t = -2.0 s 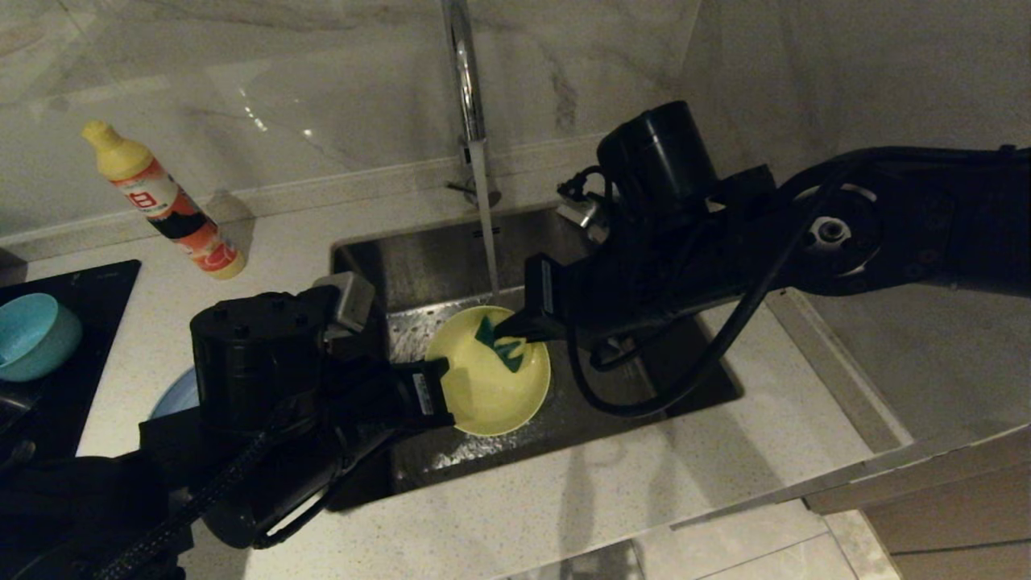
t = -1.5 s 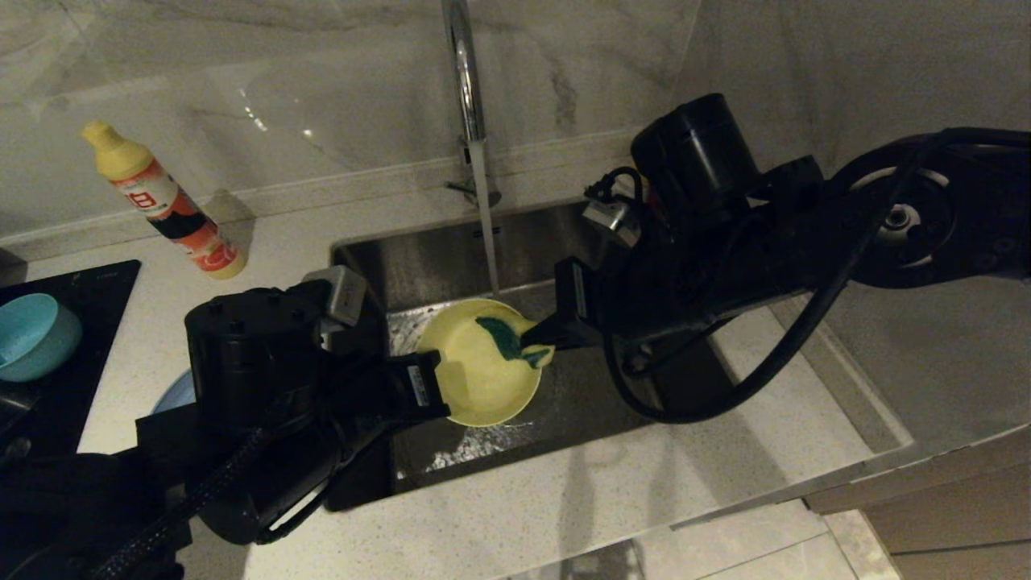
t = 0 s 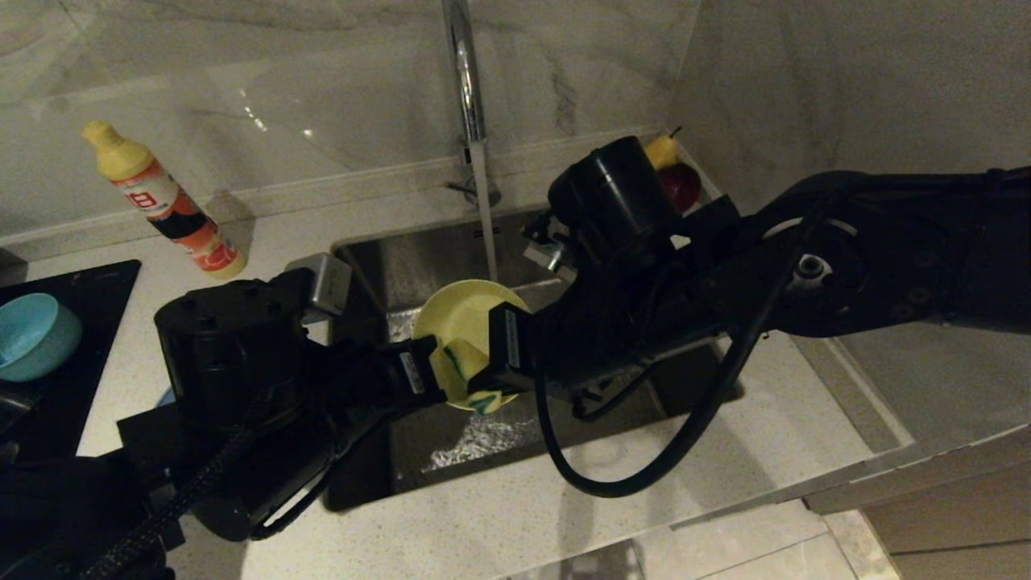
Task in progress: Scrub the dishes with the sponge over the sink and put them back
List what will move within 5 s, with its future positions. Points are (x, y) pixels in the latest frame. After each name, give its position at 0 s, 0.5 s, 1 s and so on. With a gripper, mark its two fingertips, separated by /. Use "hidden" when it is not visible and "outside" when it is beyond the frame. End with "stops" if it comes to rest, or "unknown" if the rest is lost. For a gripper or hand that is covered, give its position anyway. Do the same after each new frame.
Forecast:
yellow and green sponge: (472, 377) (504, 357) (509, 332) (500, 320) (470, 344) (473, 360) (482, 362) (491, 330) (498, 304) (534, 270) (633, 240)
robot's right gripper: (470, 391)/(472, 391) (503, 370)/(505, 371) (509, 329)/(511, 330) (490, 312)/(492, 313) (460, 346)/(461, 347) (468, 401)/(470, 402) (496, 377)/(498, 377) (511, 317)/(513, 318) (509, 287)/(511, 288) (524, 266)/(526, 267) (632, 236)/(633, 238)

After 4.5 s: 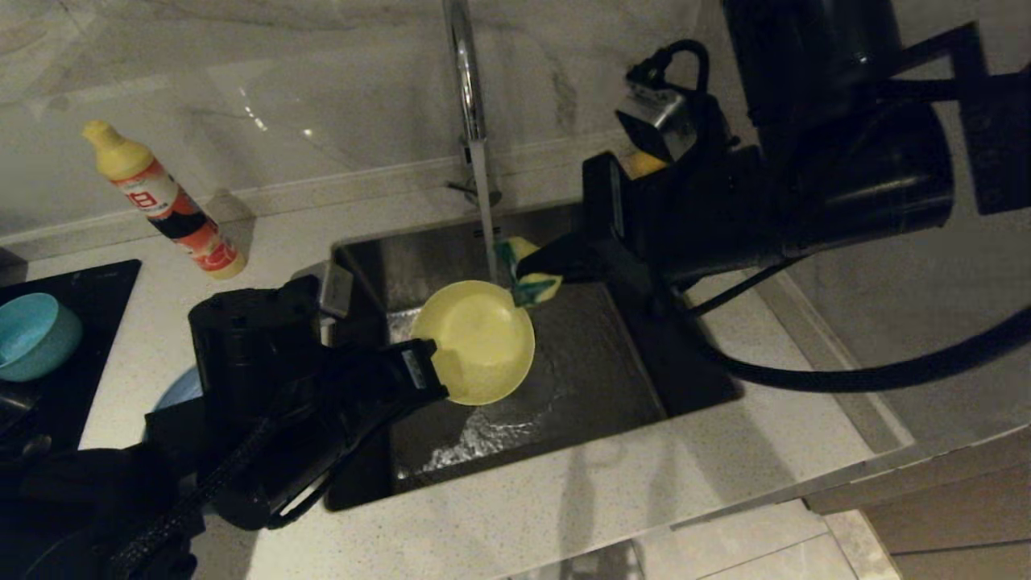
yellow bowl: (472, 343) (472, 331) (473, 328) (482, 316) (489, 313) (482, 317) (462, 308) (438, 292) (420, 281) stops
yellow and green sponge: (527, 272) (626, 242) (657, 270) (669, 297) (673, 318) (677, 319) (680, 323) (682, 330) (681, 334) (675, 328) (668, 323)
robot's left gripper: (426, 345)/(427, 345) (429, 339)/(430, 339) (426, 340)/(427, 339) (443, 331)/(444, 331) (449, 331)/(450, 330) (441, 337)/(442, 336) (432, 342)/(432, 342) (400, 316)/(401, 315) (368, 278)/(368, 277) (354, 260)/(355, 260) (373, 281)/(374, 281)
robot's right gripper: (521, 271)/(522, 272) (626, 232)/(627, 234) (668, 270)/(669, 271) (680, 304)/(681, 305) (678, 324)/(678, 325) (679, 325)/(680, 326) (683, 324)/(684, 325) (686, 338)/(687, 339) (686, 339)/(687, 340) (684, 339)/(685, 341) (674, 327)/(674, 328)

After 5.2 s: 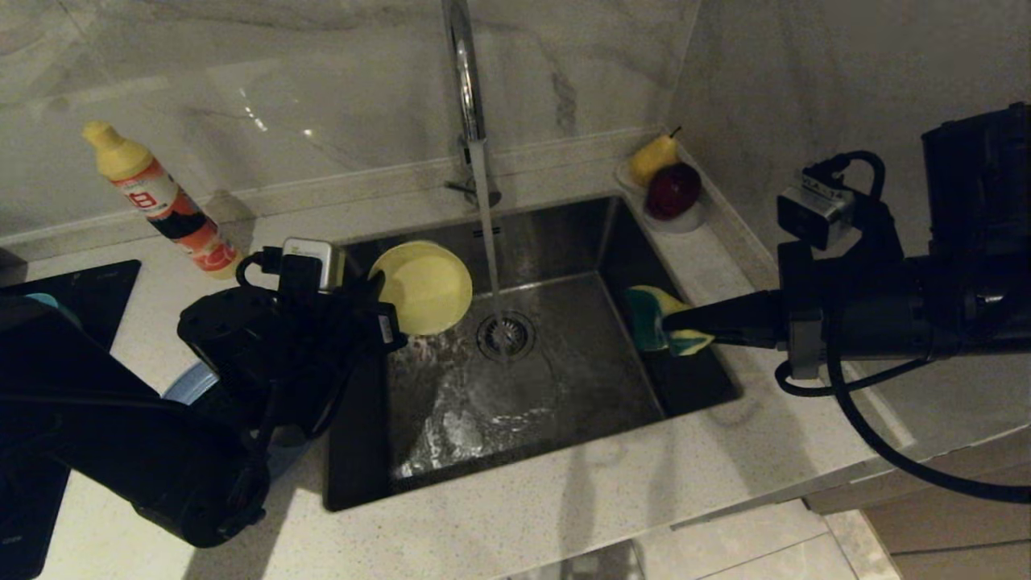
yellow bowl: (420, 288) (403, 255) (382, 219) (384, 231) (380, 253) (324, 245) (172, 239) (28, 292) (1, 367) (5, 406) (3, 416)
yellow and green sponge: (665, 321) (665, 323) (665, 324) (668, 325) (678, 333) (687, 350) (689, 368) stops
robot's left gripper: (374, 275)/(375, 275) (359, 239)/(360, 239) (333, 202)/(334, 202) (329, 209)/(330, 209) (342, 263)/(343, 262) (296, 262)/(297, 261) (104, 263)/(105, 262) outside outside outside outside
robot's right gripper: (669, 325)/(670, 326) (668, 331)/(669, 332) (668, 330)/(669, 331) (670, 327)/(671, 328) (680, 336)/(680, 337) (691, 357)/(692, 358) (691, 375)/(692, 376) stops

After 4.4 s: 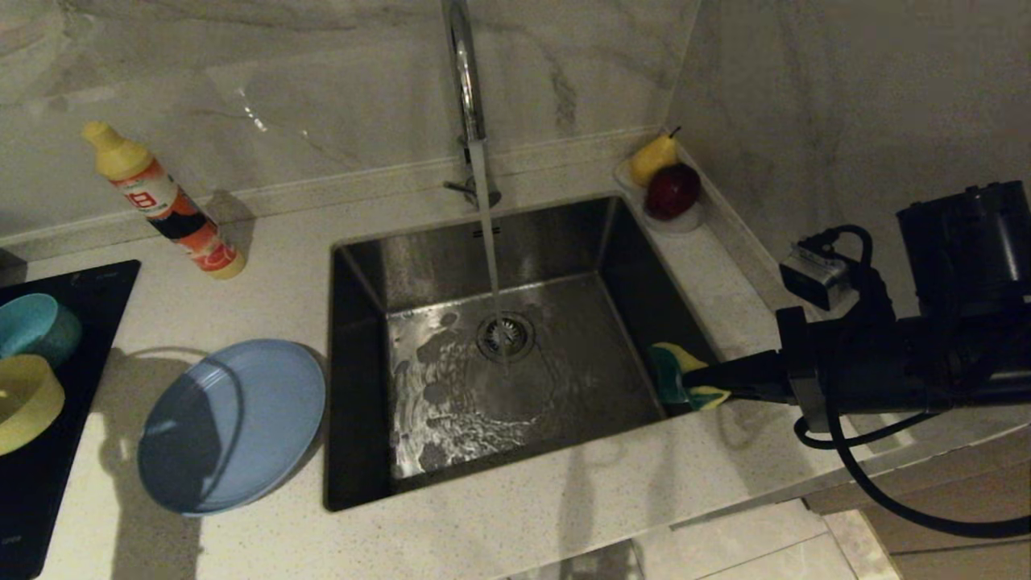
yellow bowl: (5, 404) (3, 414) (2, 423) (0, 432) (0, 432) (0, 433) hidden hidden (0, 433) stops
robot's left gripper: outside outside outside outside outside (1, 388)/(2, 387) (76, 453)/(99, 440) (79, 478)/(146, 441) (100, 488)/(182, 445) (106, 486)/(195, 444) (120, 487)/(211, 445)

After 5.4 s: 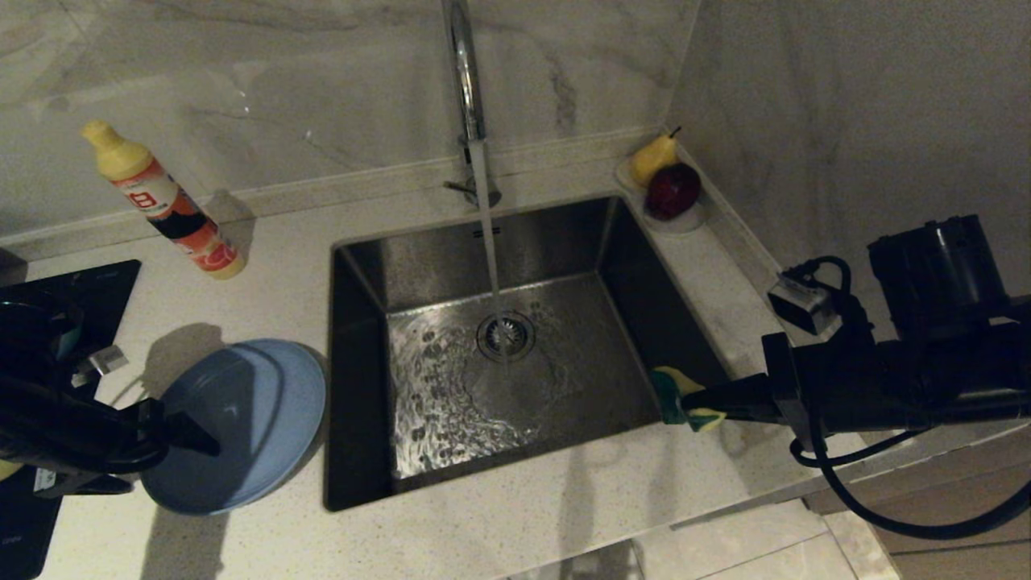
yellow and green sponge: (688, 398) (688, 398) (688, 395) (688, 395) (689, 395) (690, 394) (698, 386) (704, 382) (700, 387) (698, 390) (699, 404)
blue plate: (232, 425) (232, 425) (240, 421) (241, 376) (240, 325) (247, 278) (368, 286) (439, 297) (477, 314) (494, 328) (452, 317)
robot's left gripper: (123, 490)/(213, 449) (138, 481)/(196, 454) (161, 456)/(167, 454) (140, 427)/(142, 427) (125, 364)/(126, 363) (156, 323)/(157, 322) (286, 318)/(286, 317) (361, 319)/(362, 318) (400, 329)/(401, 328) (428, 341)/(429, 340) (380, 329)/(381, 328)
robot's right gripper: (688, 405)/(689, 406) (688, 404)/(689, 405) (688, 402)/(689, 403) (688, 401)/(689, 402) (689, 402)/(690, 402) (690, 401)/(691, 402) (701, 394)/(701, 395) (704, 390)/(705, 391) (702, 396)/(703, 397) (700, 397)/(701, 398) (701, 414)/(702, 414)

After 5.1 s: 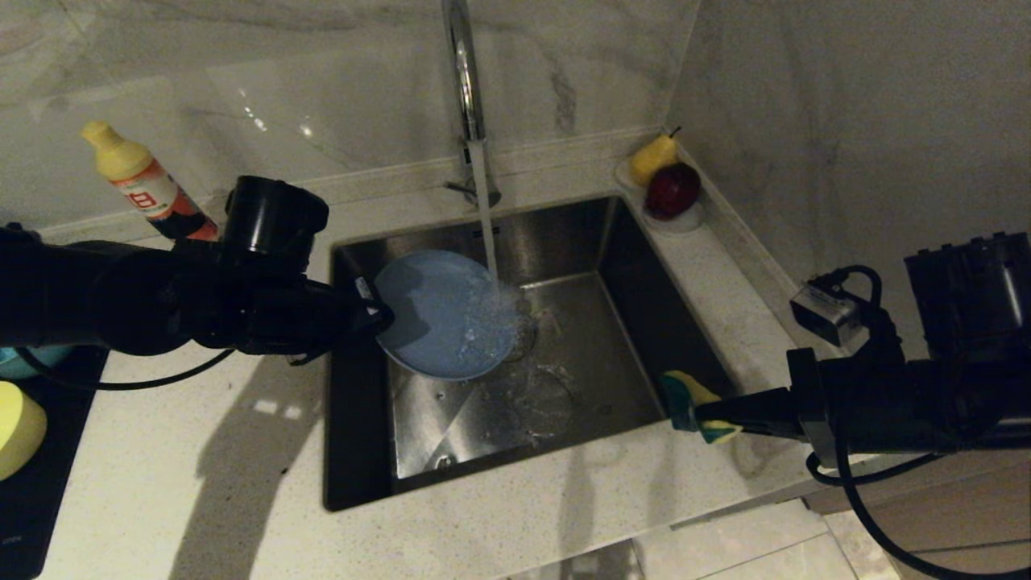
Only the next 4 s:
yellow and green sponge: (699, 406) (702, 417) (705, 411) (704, 412) (706, 417) (711, 422) (702, 401) (679, 366) (660, 340)
blue plate: (443, 314) (377, 252) (336, 217) (333, 249) (350, 339) (359, 441) (386, 464) (422, 452) (445, 459)
robot's left gripper: (371, 325)/(372, 324) (297, 260)/(298, 260) (243, 208)/(245, 208) (234, 224)/(236, 224) (254, 320)/(255, 319) (246, 443)/(247, 443) (285, 438)/(286, 438) (332, 428)/(333, 427) (366, 457)/(367, 457)
robot's right gripper: (701, 416)/(702, 417) (705, 428)/(706, 429) (707, 415)/(708, 416) (706, 418)/(707, 419) (705, 432)/(706, 433) (714, 434)/(715, 435) (706, 409)/(707, 410) (682, 370)/(683, 371) (638, 350)/(639, 351)

